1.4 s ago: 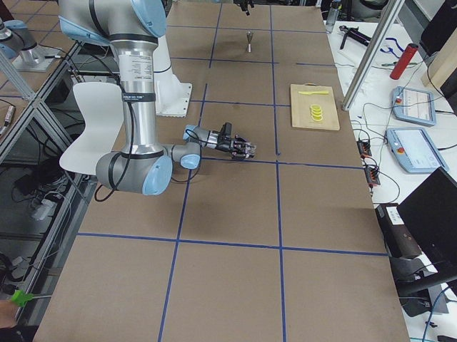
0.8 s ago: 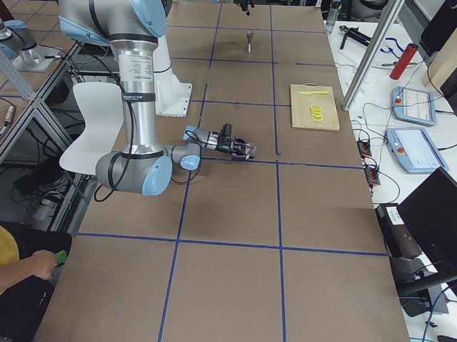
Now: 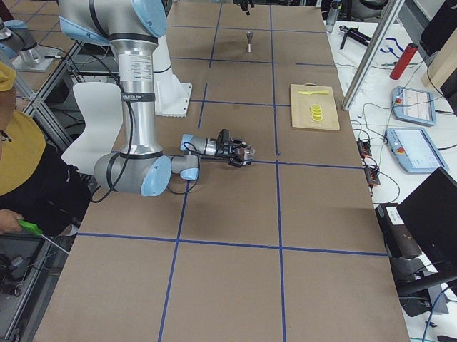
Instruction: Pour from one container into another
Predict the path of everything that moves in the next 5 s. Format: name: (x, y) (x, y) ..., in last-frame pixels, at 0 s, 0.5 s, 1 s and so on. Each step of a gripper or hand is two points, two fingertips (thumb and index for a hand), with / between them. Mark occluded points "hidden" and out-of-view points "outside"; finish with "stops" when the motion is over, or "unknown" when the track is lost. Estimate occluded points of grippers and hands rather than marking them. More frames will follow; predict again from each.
human hand on the left: (22, 218)/(19, 229) (36, 199)/(32, 208) (51, 181)/(44, 188) (63, 158)/(55, 163) (71, 141)/(63, 145) outside outside outside outside outside outside
human hand on the right: outside outside (50, 166)/(53, 173) outside outside outside outside outside (93, 145)/(96, 152) stops
robot's left gripper: (252, 11)/(247, 18) (252, 11)/(247, 18) (252, 11)/(248, 18) (253, 11)/(248, 18) (254, 12)/(250, 19) (254, 13)/(250, 20) (257, 7)/(254, 13) outside/(254, 1) outside outside outside
robot's right gripper: (251, 149)/(251, 163) (244, 147)/(245, 161) (234, 149)/(236, 164) (232, 161)/(236, 177) (253, 169)/(258, 186) (279, 173)/(286, 189) (283, 194)/(295, 212) (269, 212)/(282, 233) (267, 212)/(277, 235) (260, 215)/(269, 237) (251, 214)/(260, 237)

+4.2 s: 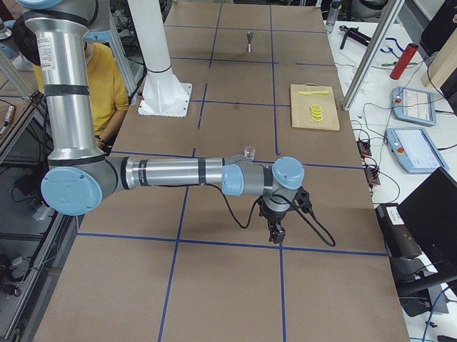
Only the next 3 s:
robot's right gripper: (262, 216)/(272, 239) (257, 212)/(267, 234) (249, 215)/(258, 238) (254, 210)/(258, 233) (256, 206)/(260, 230) (256, 204)/(260, 227) (256, 201)/(262, 224)

